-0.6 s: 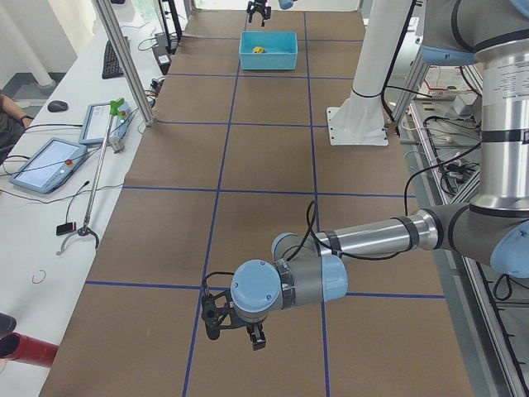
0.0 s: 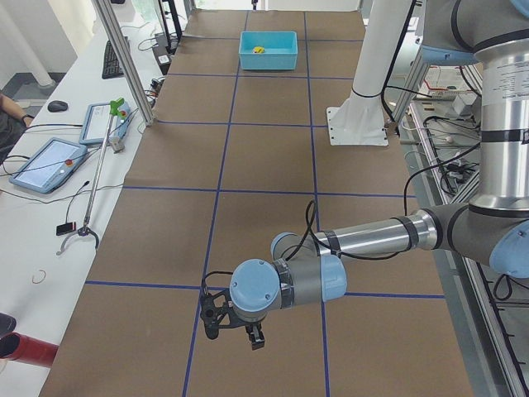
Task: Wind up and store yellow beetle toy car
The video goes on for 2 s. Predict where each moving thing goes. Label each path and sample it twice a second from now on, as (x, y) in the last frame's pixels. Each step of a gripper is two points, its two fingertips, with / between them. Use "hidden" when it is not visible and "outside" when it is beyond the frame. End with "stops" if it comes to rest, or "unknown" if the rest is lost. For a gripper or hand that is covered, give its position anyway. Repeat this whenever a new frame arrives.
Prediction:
robot's right gripper: (253, 14)/(251, 9) (257, 12)/(262, 6) (259, 11)/(264, 4) stops

